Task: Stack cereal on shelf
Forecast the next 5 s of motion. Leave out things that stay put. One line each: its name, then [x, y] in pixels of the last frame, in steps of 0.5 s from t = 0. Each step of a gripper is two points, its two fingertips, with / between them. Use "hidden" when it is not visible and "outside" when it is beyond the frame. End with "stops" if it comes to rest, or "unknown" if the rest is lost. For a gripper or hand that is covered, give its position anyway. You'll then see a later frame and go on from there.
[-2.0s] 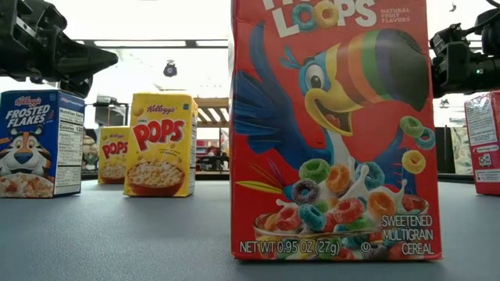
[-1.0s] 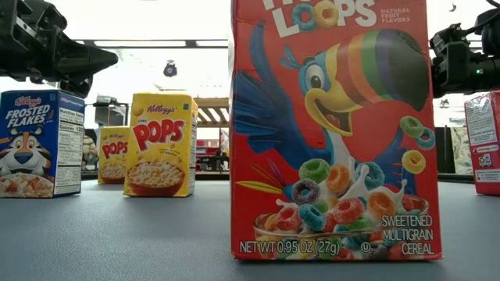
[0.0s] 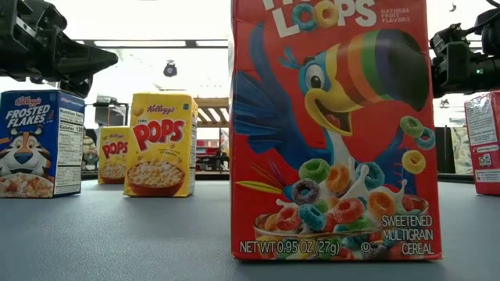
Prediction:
robot's left gripper: [115, 59]/[115, 59] [115, 59]/[115, 59] [115, 59]/[115, 59] [115, 59]/[115, 59] [115, 59]/[115, 59] [115, 59]/[115, 59] [115, 59]/[115, 59] [115, 59]/[115, 59] [115, 57]/[115, 57] [121, 55]/[121, 55] [119, 37]/[119, 37]

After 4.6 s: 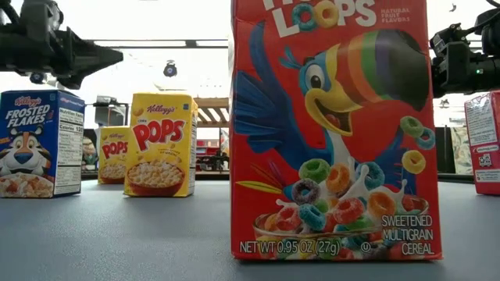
robot's left gripper: [121, 56]/[121, 56] [118, 34]/[118, 34] outside outside [181, 13]/[190, 10] [191, 21]/[199, 19] [200, 27]/[207, 23] [213, 38]/[216, 35] [213, 39]/[216, 33] [211, 45]/[213, 33] [220, 48]/[220, 39]

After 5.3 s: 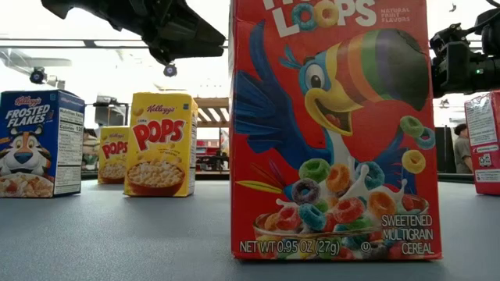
yellow Corn Pops cereal box: [161, 144] [161, 144] [161, 144] [161, 144] [161, 144] [161, 144] [162, 140] [172, 88] [191, 46] [198, 52] [202, 79]
robot's left gripper: [220, 51]/[221, 41] [218, 52]/[219, 41] [194, 75]/[194, 66] [174, 94]/[173, 85] [153, 97]/[149, 84] [149, 113]/[144, 101] [150, 113]/[147, 106] [163, 63]/[159, 55] [175, 22]/[174, 17] [183, 45]/[184, 41] [192, 66]/[192, 63]

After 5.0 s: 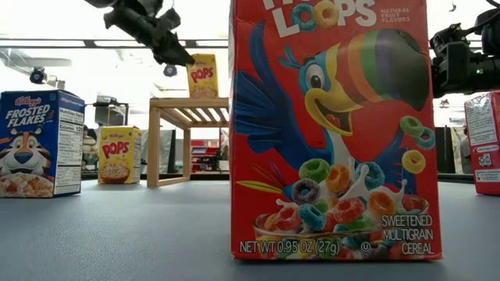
yellow Corn Pops cereal box: [202, 79] [198, 84] [203, 91] stops
robot's left gripper: [192, 66]/[192, 63] [190, 71]/[190, 67] [194, 80]/[195, 75] [190, 77]/[192, 70] [173, 42]/[173, 32] [157, 7]/outside [157, 24]/[148, 7] [168, 30]/[162, 15] [182, 16]/[178, 3] [178, 4]/outside [153, 4]/outside
robot's right gripper: [377, 98]/[377, 98] [377, 98]/[377, 98] [377, 98]/[377, 98] [377, 98]/[377, 98] [377, 98]/[377, 98] [377, 98]/[377, 98] [377, 98]/[377, 98] [377, 98]/[377, 98] [377, 98]/[377, 98] [377, 97]/[377, 97] [386, 63]/[386, 63]

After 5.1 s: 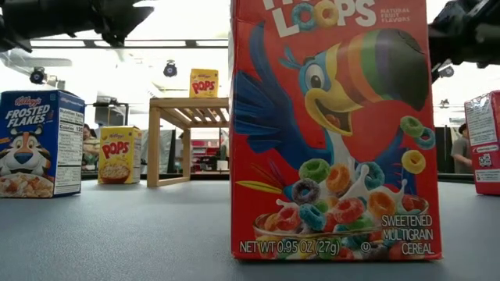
robot's left gripper: [154, 10]/outside [149, 25]/[144, 14] [134, 18]/[131, 5] stops
robot's right gripper: [392, 50]/[392, 50] [370, 73]/[370, 73] [340, 99]/[340, 99] [317, 121]/[312, 124] [335, 78]/[326, 87] [335, 87]/[327, 95] [325, 102]/[310, 117] [313, 109]/[298, 125] [295, 138]/[280, 149] [290, 146]/[281, 152] [285, 118]/[279, 124]

